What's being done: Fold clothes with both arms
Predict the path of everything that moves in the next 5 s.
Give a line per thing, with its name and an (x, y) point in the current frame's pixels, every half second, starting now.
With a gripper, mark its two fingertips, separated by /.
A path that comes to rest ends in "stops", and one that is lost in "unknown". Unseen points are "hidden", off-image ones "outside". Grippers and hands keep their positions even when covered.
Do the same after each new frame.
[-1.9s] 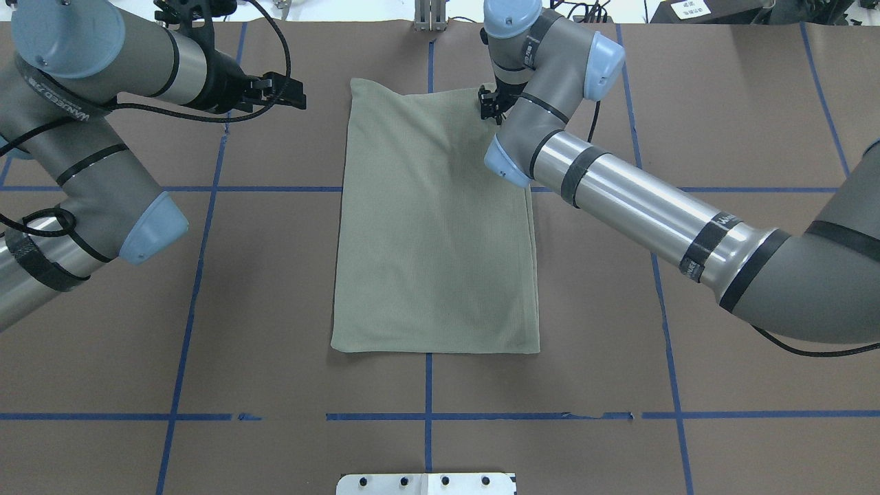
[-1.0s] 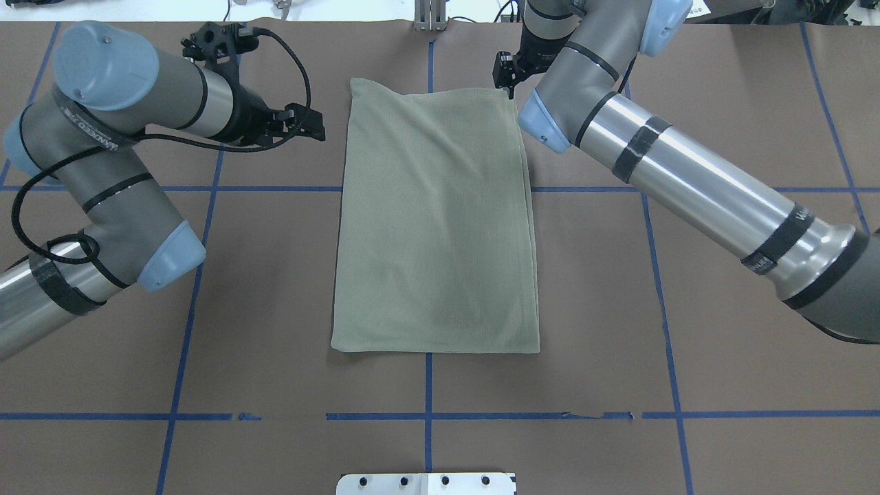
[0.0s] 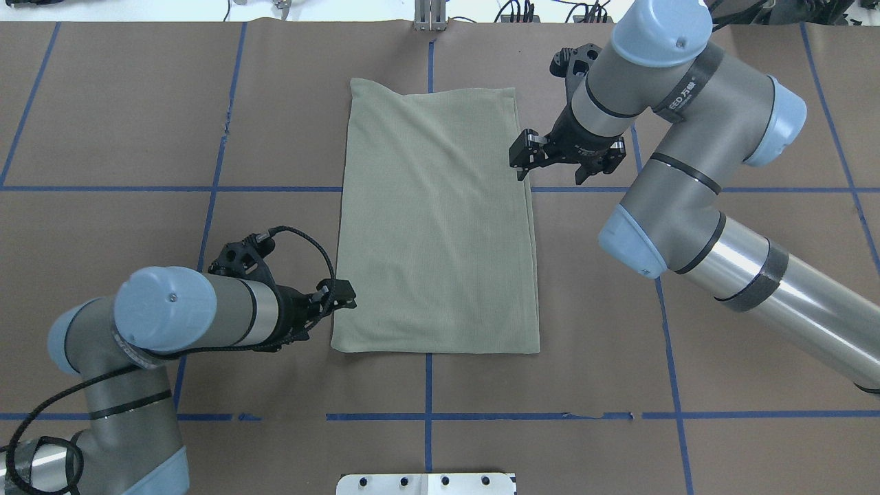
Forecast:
robot's left gripper: (309, 328)/(352, 300) (320, 350)/(365, 324) (327, 344)/(370, 319) (344, 336)/(367, 323) (351, 331)/(357, 328) (356, 336)/(358, 334) (364, 355)/(366, 354) stops
robot's right gripper: (521, 175)/(574, 179) (517, 189)/(569, 192) (518, 194)/(571, 196) (520, 195)/(572, 198) (521, 196)/(573, 198) (513, 212)/(566, 218) (488, 277)/(539, 296) (492, 308)/(538, 336) (489, 337)/(535, 365) (490, 350)/(537, 376) (492, 351)/(534, 374)

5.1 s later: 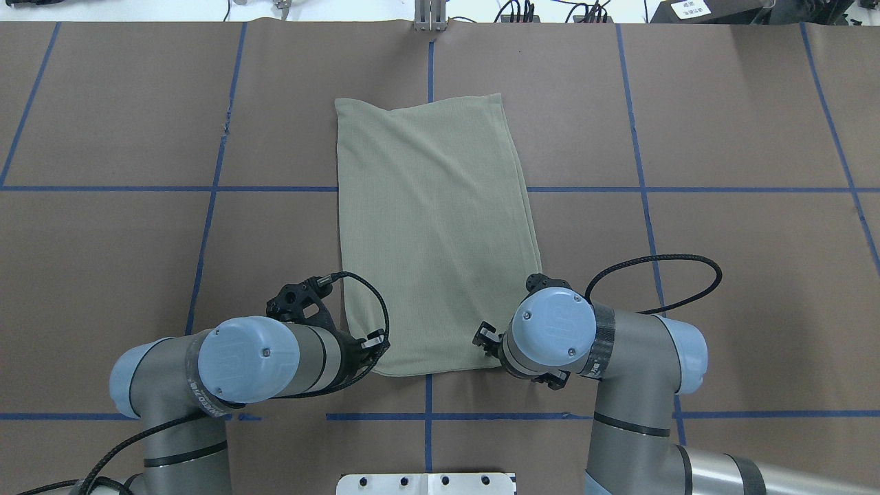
olive green cloth: (436, 239) (436, 239) (436, 239) (437, 241) (434, 263) (433, 301) (433, 319) (433, 276) (435, 258) (432, 249) (430, 241)
robot's left gripper: (370, 358)/(372, 357) (370, 358)/(372, 357) (370, 358)/(372, 357) (370, 358)/(373, 357) (373, 371)/(375, 370) (378, 442)/(380, 441) (362, 442)/(365, 441) (368, 338)/(371, 337) (355, 263)/(358, 262) (358, 227)/(360, 225) (312, 157)/(338, 143)
robot's right gripper: (492, 350)/(534, 374) (499, 353)/(526, 368) (504, 351)/(522, 362) (507, 346)/(509, 347) (499, 346)/(500, 348) (493, 410)/(496, 411) (502, 415)/(504, 417) (495, 315)/(497, 317) (486, 235)/(488, 236) (474, 198)/(476, 200) (464, 152)/(488, 171)

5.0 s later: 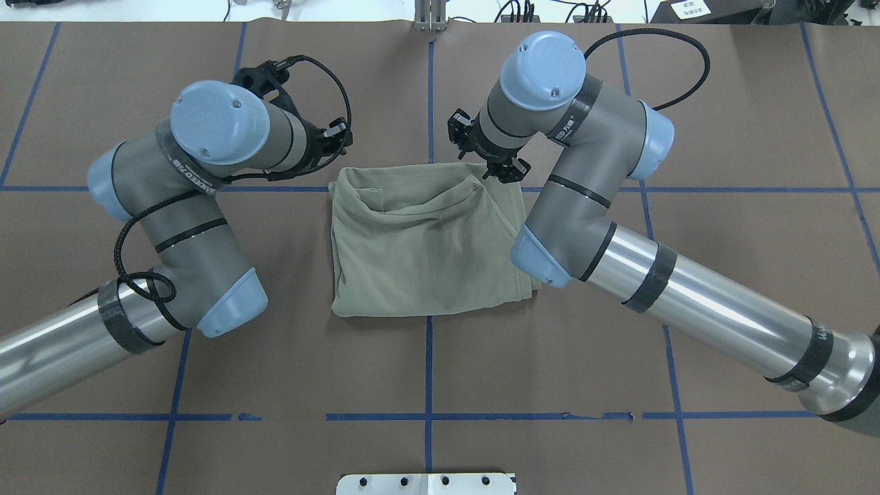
robot's left gripper: (317, 161)/(340, 148) (280, 136)/(327, 117) (174, 75)/(227, 73) (3, 40)/(60, 58) outside outside outside outside outside outside outside
robot's right gripper: (465, 156)/(486, 173) (464, 126)/(503, 159) (564, 69)/(612, 94) (772, 57)/(830, 62) outside outside outside outside outside outside outside

